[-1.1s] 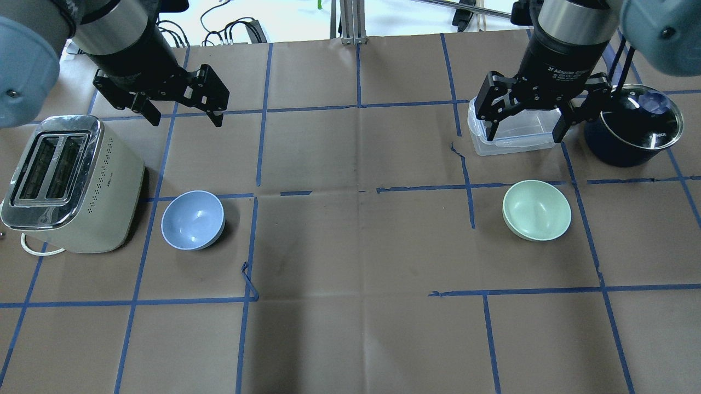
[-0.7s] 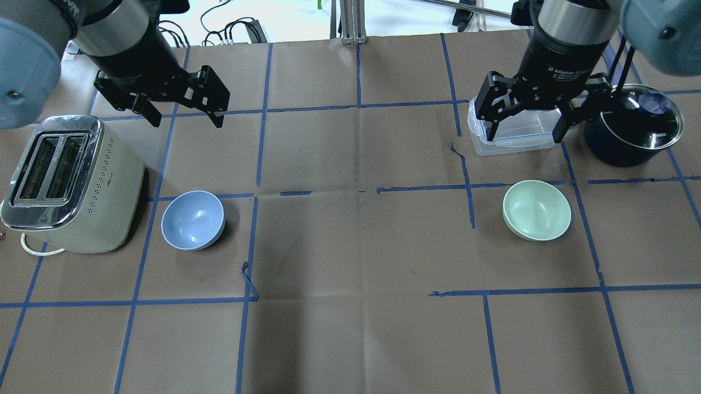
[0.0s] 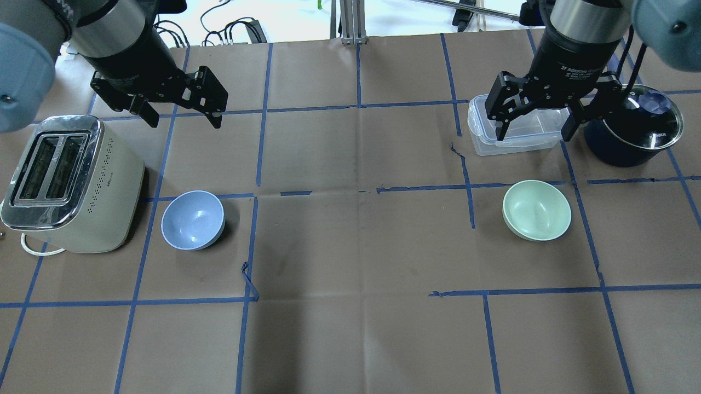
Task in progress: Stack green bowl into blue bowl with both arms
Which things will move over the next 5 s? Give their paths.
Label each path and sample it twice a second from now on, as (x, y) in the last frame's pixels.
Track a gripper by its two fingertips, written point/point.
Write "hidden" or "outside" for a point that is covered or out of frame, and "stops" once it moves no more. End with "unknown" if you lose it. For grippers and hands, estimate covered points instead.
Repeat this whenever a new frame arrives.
blue bowl: (193, 220) (193, 220) (193, 220) (193, 220) (193, 219) (200, 211) (247, 190) (313, 164) (354, 167) (358, 173) (358, 173)
green bowl: (537, 210) (537, 210) (537, 210) (537, 210) (537, 210) (537, 210) (539, 207) (544, 203) (556, 181) (570, 166) (567, 153)
robot's left gripper: (160, 123)/(218, 124) (164, 159)/(217, 157) (183, 203)/(227, 200) (205, 223)/(243, 221) (214, 223)/(238, 222) (227, 216)/(229, 216) (276, 177)/(278, 177) (357, 151)/(359, 151) (382, 174)/(384, 174) (372, 179)/(390, 181) (334, 158)/(378, 161)
robot's right gripper: (502, 137)/(562, 138) (577, 144)/(634, 144) (622, 169)/(675, 170) (590, 186)/(638, 188) (559, 204)/(602, 204) (548, 219)/(590, 220) (558, 220)/(578, 221) (572, 210)/(574, 210) (587, 181)/(589, 180) (609, 160)/(611, 160) (602, 153)/(605, 153)

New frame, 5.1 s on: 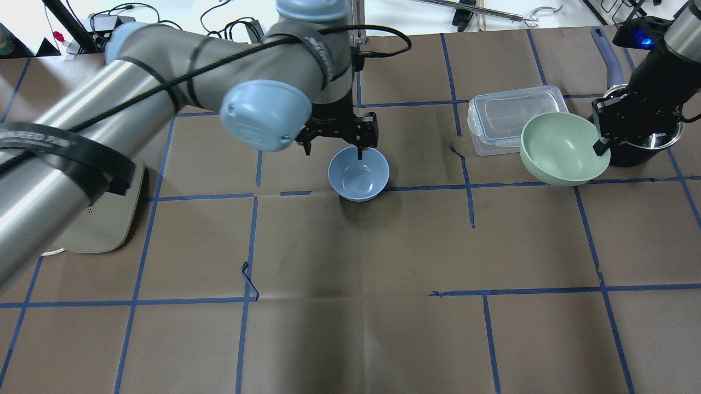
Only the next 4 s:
green bowl: (565, 149) (485, 148) (406, 146) (361, 151) (355, 160) (356, 166) stops
robot's left gripper: (310, 151)/(357, 155) (212, 150)/(267, 153) (176, 140)/(231, 138) (171, 132)/(227, 129) (170, 125)/(226, 123) stops
robot's right gripper: (596, 152)/(599, 153) (535, 146)/(537, 146) (439, 148)/(441, 149) (390, 161)/(392, 161) (385, 169)/(387, 170) (383, 167)/(391, 169) (378, 136)/(414, 145) (436, 131)/(488, 139) (492, 142)/(553, 145)

